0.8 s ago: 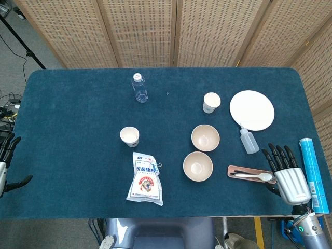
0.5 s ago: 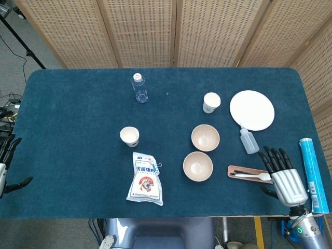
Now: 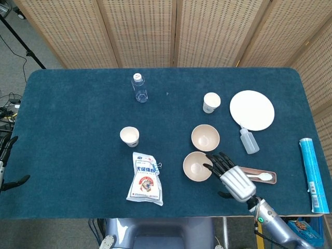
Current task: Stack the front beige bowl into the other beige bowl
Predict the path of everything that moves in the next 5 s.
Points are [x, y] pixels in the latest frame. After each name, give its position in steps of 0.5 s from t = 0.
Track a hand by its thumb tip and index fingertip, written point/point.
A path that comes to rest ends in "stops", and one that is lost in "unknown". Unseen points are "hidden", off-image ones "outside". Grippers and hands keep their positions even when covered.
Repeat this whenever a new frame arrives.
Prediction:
beige bowl: [198, 167] [198, 167] [198, 167] [198, 166] [198, 157] [197, 141] [198, 134] [199, 135] [200, 135] [205, 136] [207, 136]
left robot hand: [30, 176]/[18, 136] [27, 175]/[14, 135] [26, 174]/[12, 135] [24, 174]/[11, 135] stops
right robot hand: [218, 193]/[203, 164] [207, 187]/[196, 168] [203, 184]/[198, 175] [202, 183]/[200, 178] [202, 174]/[200, 169] [201, 158]/[197, 151] [201, 149]/[196, 141] [202, 149]/[197, 141] [202, 149]/[197, 141] [201, 149]/[194, 138] [203, 151]/[194, 137]

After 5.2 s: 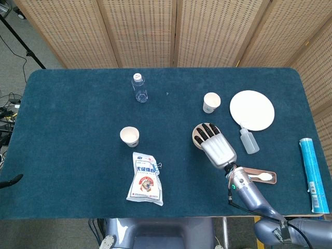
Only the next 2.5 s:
right robot hand: [204, 153]/[195, 137] [227, 161]/[216, 141] [226, 164]/[215, 145] [223, 167]/[212, 148] [222, 167]/[210, 148] [224, 163]/[211, 140]

